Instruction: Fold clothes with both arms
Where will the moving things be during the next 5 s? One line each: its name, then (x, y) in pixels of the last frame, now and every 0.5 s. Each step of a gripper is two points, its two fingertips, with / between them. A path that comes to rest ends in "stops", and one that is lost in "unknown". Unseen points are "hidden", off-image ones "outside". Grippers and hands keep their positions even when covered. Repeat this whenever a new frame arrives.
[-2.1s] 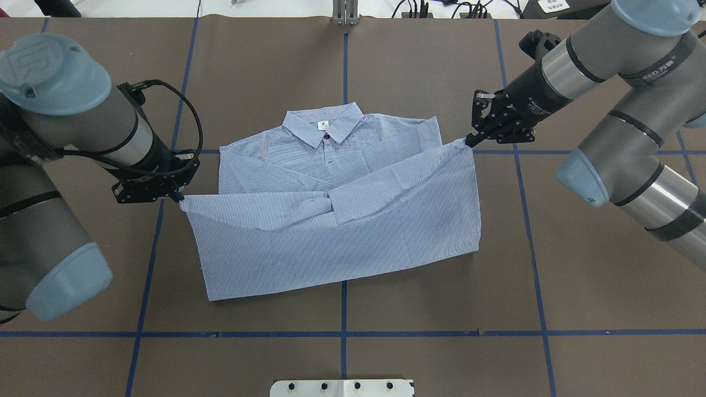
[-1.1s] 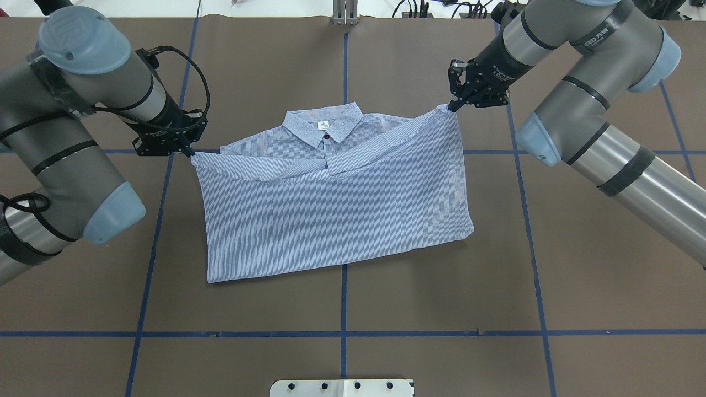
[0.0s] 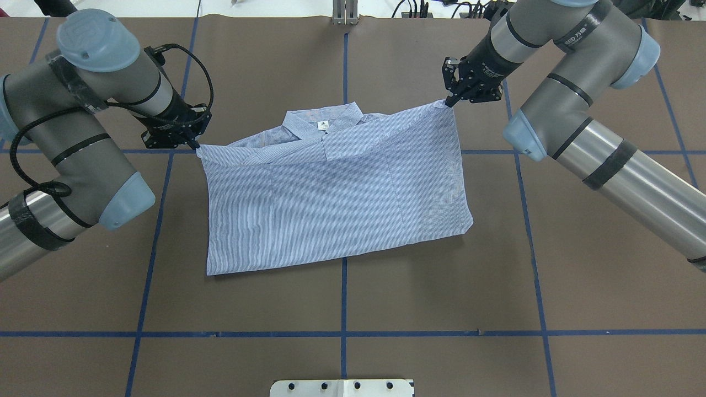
light blue striped shirt: (335, 191) (335, 191) (335, 191) (335, 191) (335, 191) (335, 191) (336, 192) (342, 201) (377, 236) (412, 271) (416, 275)
robot's left gripper: (195, 145)/(196, 145) (182, 145)/(199, 137) (155, 130)/(196, 111) (154, 127)/(197, 107) (155, 127)/(198, 107) (155, 128)/(198, 107) (154, 127)/(197, 107) (152, 127)/(195, 107) (148, 127)/(192, 106) (148, 126)/(192, 106) (156, 129)/(200, 109)
robot's right gripper: (448, 103)/(449, 103) (444, 101)/(454, 106) (434, 104)/(470, 121) (436, 180)/(473, 191) (439, 204)/(477, 214) (445, 215)/(465, 220) (454, 223)/(455, 223) (474, 250)/(474, 250) (502, 311)/(503, 311) (527, 390)/(527, 390) (498, 370)/(521, 371)

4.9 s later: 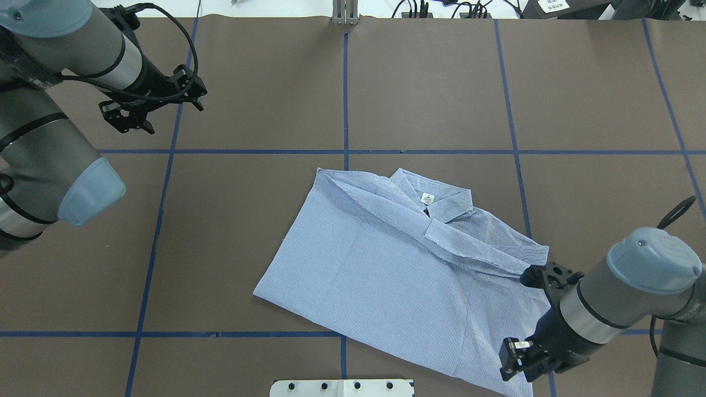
light blue striped shirt: (416, 275) (416, 275) (416, 275) (416, 275) (416, 275) (416, 275) (416, 275) (416, 275) (401, 269) (381, 246) (367, 224)
robot's left gripper: (154, 128)/(199, 108) (189, 164)/(234, 147) (244, 229)/(283, 203) (250, 266)/(287, 240) (251, 288)/(287, 263) (249, 297)/(286, 273) (253, 294)/(281, 277) (264, 286)/(268, 284) (252, 249)/(253, 248) (257, 169)/(258, 168) (276, 114)/(276, 113)
robot's right gripper: (507, 378)/(523, 379) (465, 287)/(508, 296) (461, 225)/(503, 239) (461, 213)/(503, 228) (461, 213)/(502, 227) (455, 210)/(496, 224) (455, 209)/(496, 223) (456, 208)/(497, 223) (459, 203)/(500, 218) (462, 196)/(503, 212) (465, 188)/(506, 204)

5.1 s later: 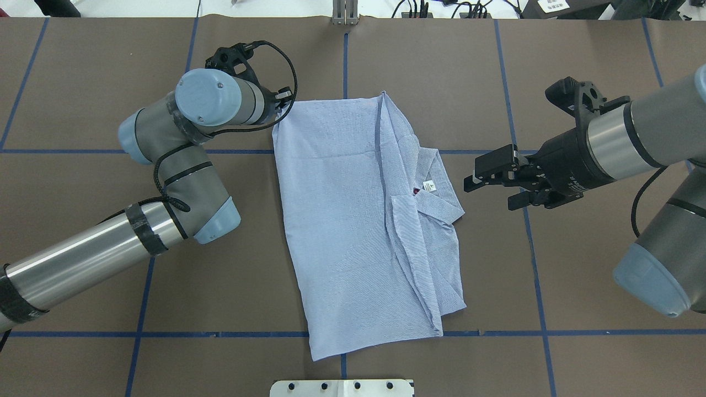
light blue striped shirt: (365, 222) (359, 208) (355, 202) stops
robot's left gripper: (278, 108)/(278, 108) (292, 85)/(293, 85) (284, 78)/(284, 78) (278, 72)/(293, 65) (247, 73)/(280, 57) (176, 102)/(217, 90) (161, 117)/(203, 104) (165, 121)/(206, 107) (167, 123)/(207, 110) stops
robot's right gripper: (465, 187)/(506, 204) (469, 181)/(509, 198) (471, 177)/(512, 194) (471, 174)/(511, 189) (427, 158)/(470, 168) (377, 168)/(422, 168) (364, 183)/(405, 175) (362, 200)/(400, 190) (371, 205)/(408, 193) (373, 204)/(410, 191) (390, 195)/(427, 181)

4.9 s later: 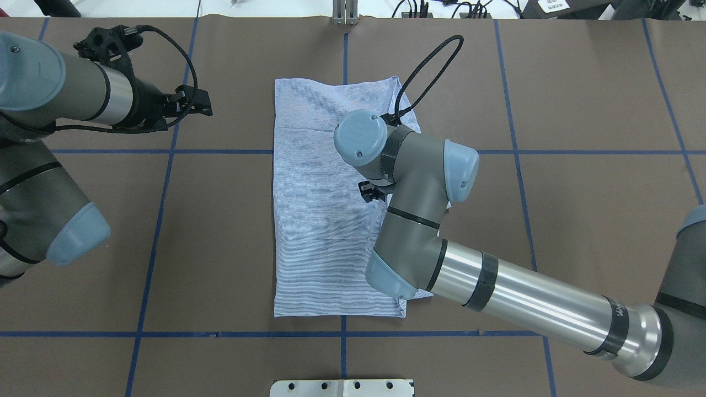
robot's left gripper: (168, 124)/(209, 111) (175, 127)/(216, 113) (178, 128)/(218, 114) (211, 177)/(250, 160) (258, 251)/(298, 234) (269, 287)/(307, 272) (270, 296)/(308, 282) (276, 295)/(301, 285) (277, 294)/(296, 287) (273, 296)/(293, 288) (275, 304)/(296, 297)
robot's right gripper: (386, 197)/(424, 183) (426, 194)/(465, 179) (442, 186)/(482, 170) (420, 186)/(465, 173) (411, 195)/(459, 188) (404, 208)/(452, 204) (404, 214)/(453, 210) stops

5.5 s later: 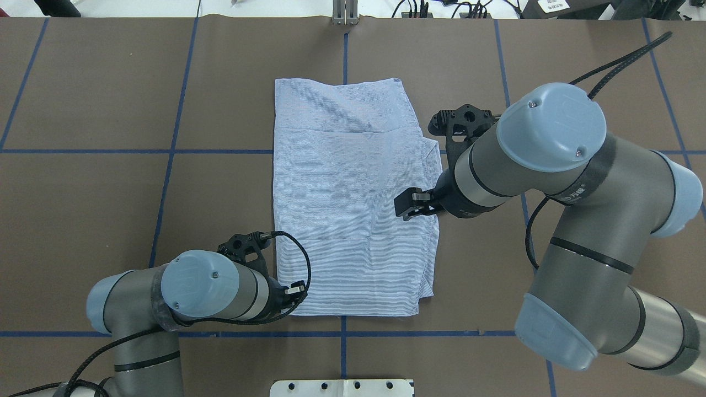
robot's left gripper: (281, 307)/(296, 302) (286, 297)/(289, 296) (285, 288)/(285, 288) (284, 285)/(284, 285) stops
robot's right gripper: (406, 215)/(455, 212) (406, 217)/(455, 215) (395, 248)/(443, 255) (395, 264)/(437, 281) (395, 280)/(435, 298) (394, 285)/(434, 301) (387, 283)/(427, 299) (390, 278)/(429, 295) (395, 278)/(427, 291) (396, 278)/(430, 292) (395, 277)/(434, 294)

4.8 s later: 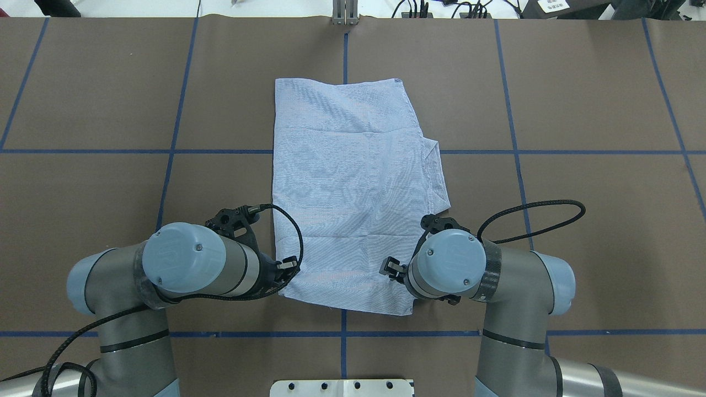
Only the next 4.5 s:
light blue striped shirt: (353, 196) (353, 196) (353, 196) (353, 196) (353, 196) (352, 195) (351, 194) (348, 220) (345, 246) (342, 272)
robot's left gripper: (283, 281)/(283, 281) (283, 281)/(284, 280) (282, 280)/(282, 280) (280, 279)/(281, 279) (280, 278)/(281, 278) (279, 275)/(280, 275) (277, 274)/(277, 274) (278, 296)/(278, 296) (268, 356)/(268, 356) (251, 362)/(252, 361)
robot's right gripper: (395, 277)/(434, 294) (394, 278)/(433, 295) (390, 284)/(429, 302) (392, 286)/(431, 303) (396, 285)/(425, 298) (402, 286)/(407, 288) (403, 281)/(405, 282) (409, 293)/(412, 294) (408, 336)/(410, 336) (407, 339)/(410, 340)

